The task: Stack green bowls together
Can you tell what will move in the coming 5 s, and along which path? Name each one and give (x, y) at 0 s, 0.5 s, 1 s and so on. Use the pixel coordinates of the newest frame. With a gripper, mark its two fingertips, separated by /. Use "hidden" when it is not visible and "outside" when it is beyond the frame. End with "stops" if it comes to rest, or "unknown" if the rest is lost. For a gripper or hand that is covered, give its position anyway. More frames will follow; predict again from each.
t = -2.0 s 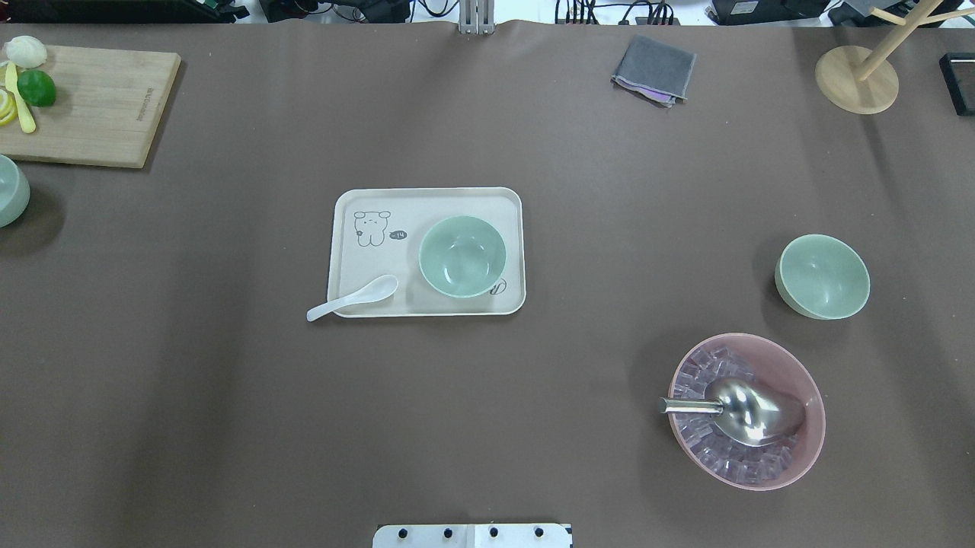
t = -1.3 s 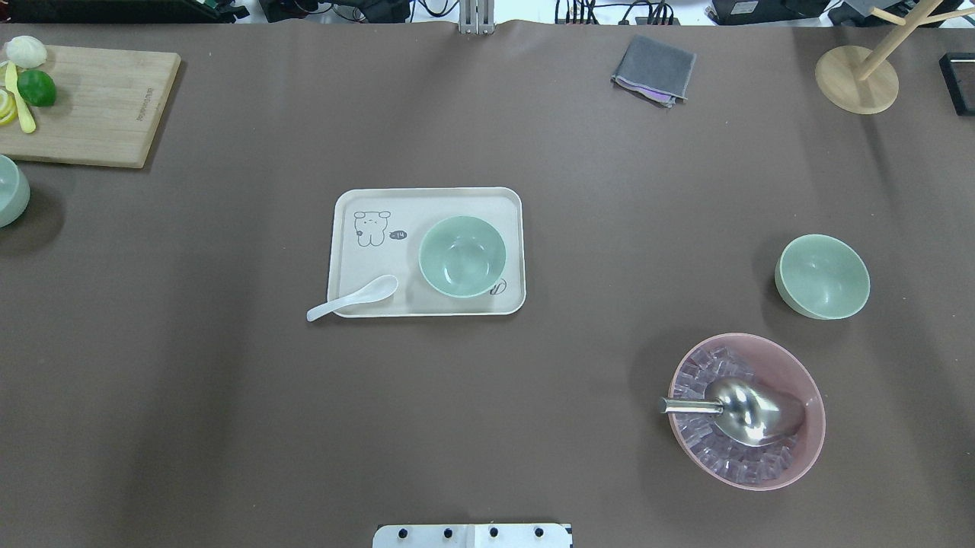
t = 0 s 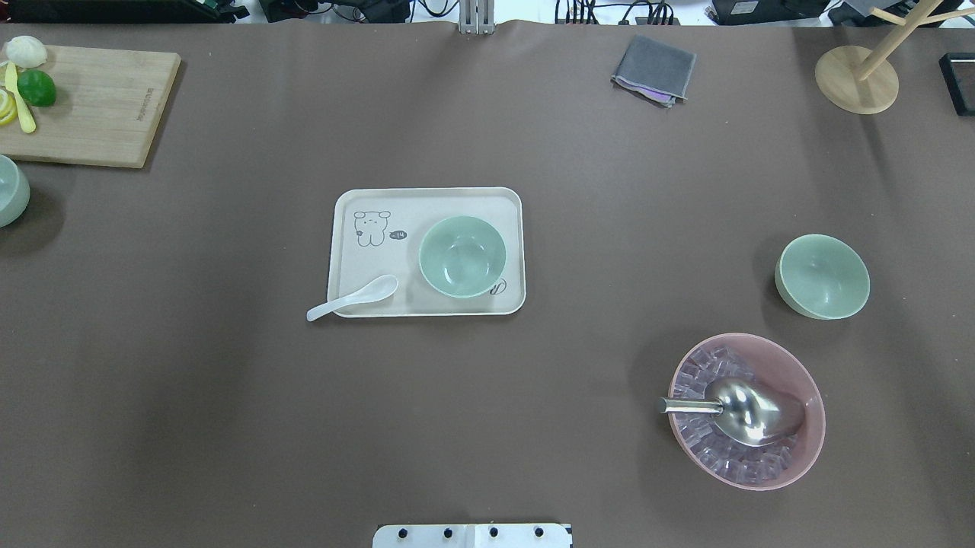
green bowl: (0, 192) (0, 192) (0, 192) (0, 192) (0, 192) (0, 192) (0, 192) (0, 192) (2, 186) (17, 139) (137, 156)
robot's left gripper: outside outside outside outside outside outside outside outside outside outside (58, 117)/(60, 117)
robot's right gripper: outside outside (953, 180)/outside (917, 179)/outside (914, 174)/(973, 159) stops

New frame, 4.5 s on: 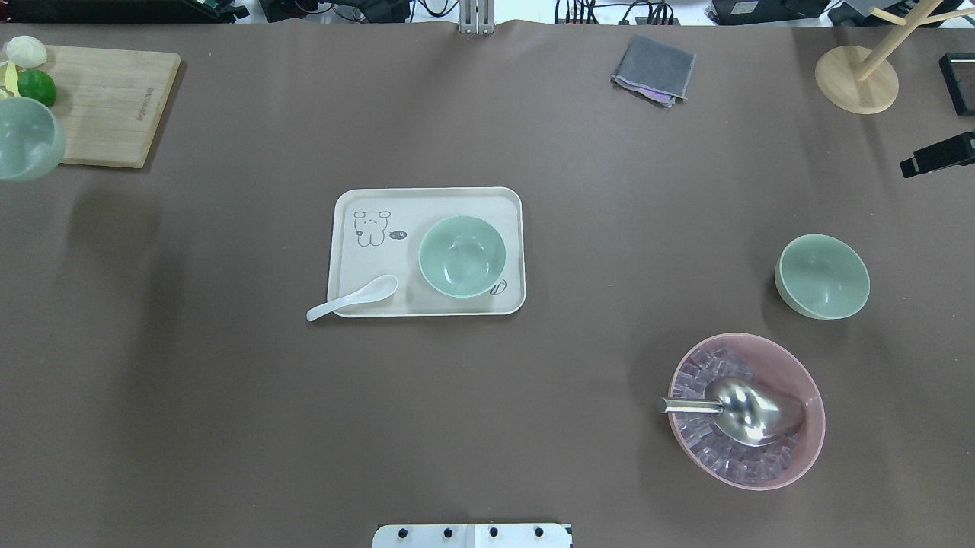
green bowl: (17, 139) (137, 156) (258, 173) (374, 195) (451, 228) (470, 244) (469, 250) stops
robot's left gripper: outside (59, 117)/(61, 117) (203, 156)/(205, 155) (326, 201)/(329, 200) (403, 236)/(406, 235) (424, 247)/(427, 247) (423, 256)/(426, 255) stops
robot's right gripper: (907, 169)/(967, 154) (909, 174)/(969, 160) (913, 180)/(972, 166) (915, 183)/(973, 169) stops

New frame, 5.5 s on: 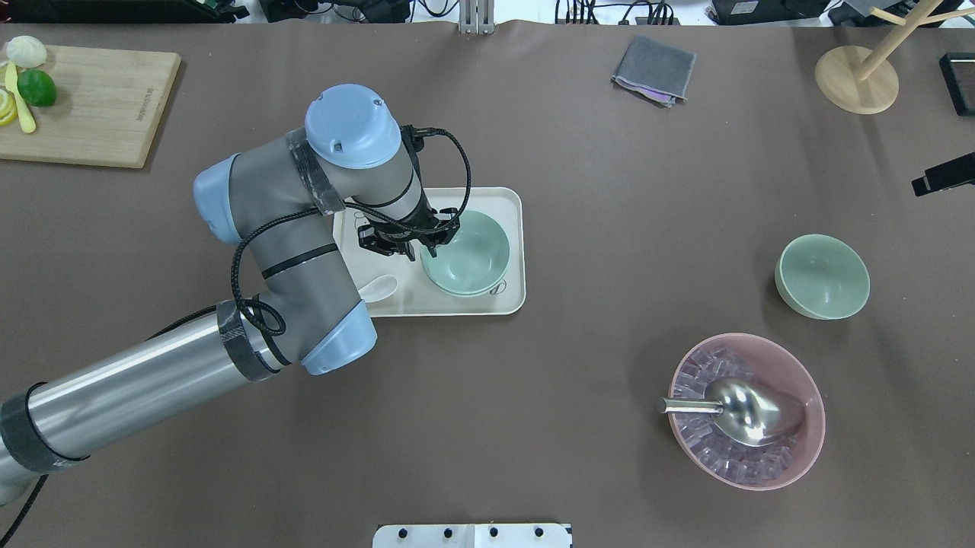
green bowl: (823, 277) (823, 277) (823, 277) (823, 277) (823, 277) (823, 277) (823, 277) (823, 277) (812, 269) (786, 248) (708, 217)
robot's left gripper: (419, 254)/(429, 252) (370, 238)/(425, 228) (201, 184)/(266, 190) outside/(65, 174) outside outside outside outside outside outside outside
robot's right gripper: (919, 188)/outside (913, 188)/(973, 175) (890, 205)/(950, 198) (882, 232)/(939, 226) (856, 250)/(906, 248) (852, 266)/(891, 266) (860, 277)/(883, 277) (854, 276)/(874, 276) (857, 277)/(867, 277) (838, 258)/(841, 258) (759, 193)/(762, 193)

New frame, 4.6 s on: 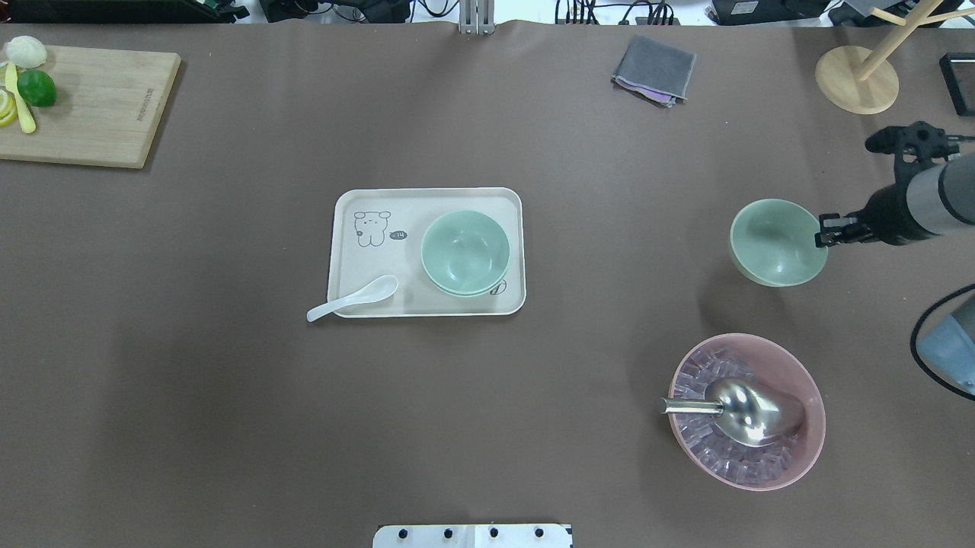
green bowl: (778, 242) (679, 207) (581, 174) (511, 202) (462, 225) (459, 238) (463, 243) stops
robot's right gripper: (820, 240)/(822, 240) (729, 182)/(732, 182) (632, 180)/(635, 180) (542, 208)/(545, 209) (507, 239)/(509, 239) (506, 247)/(508, 247) (510, 252)/(513, 252) stops

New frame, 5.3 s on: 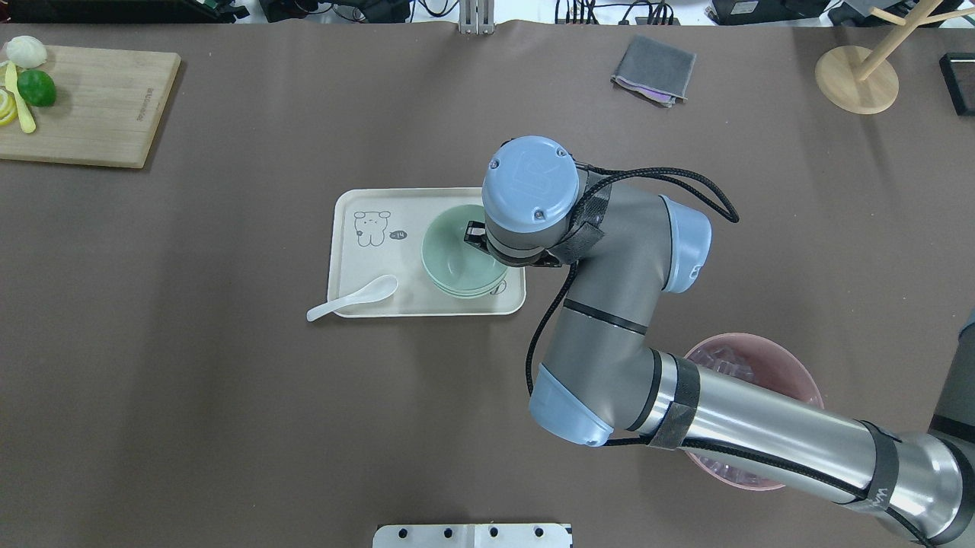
robot's right gripper: (512, 255)/(515, 256) (500, 255)/(503, 255) (498, 255)/(501, 255) (478, 245)/(527, 254) (541, 199)/(604, 203) (700, 173)/(763, 164) (876, 202)/(940, 184) outside outside outside outside

